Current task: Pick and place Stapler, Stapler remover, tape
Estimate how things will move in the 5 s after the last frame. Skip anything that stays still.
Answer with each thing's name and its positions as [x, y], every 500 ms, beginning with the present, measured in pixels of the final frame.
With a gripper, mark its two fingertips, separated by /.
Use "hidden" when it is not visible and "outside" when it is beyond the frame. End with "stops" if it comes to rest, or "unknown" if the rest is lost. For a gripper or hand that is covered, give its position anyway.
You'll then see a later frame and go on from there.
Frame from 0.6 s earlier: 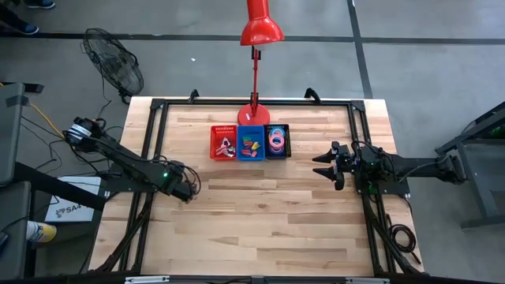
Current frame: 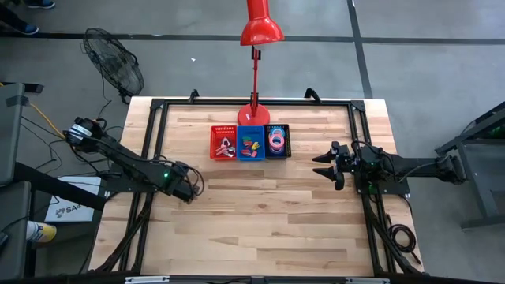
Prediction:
robot's left gripper: [180, 181]/[185, 184] [199, 166]/[203, 169] [215, 141]/[219, 145] [221, 133]/[225, 136] [218, 133]/[225, 138] [217, 130]/[228, 139] [233, 125]/[240, 139] [226, 146]/[228, 162] [207, 150]/[208, 167] [202, 147]/[204, 164] [201, 149]/[202, 166]

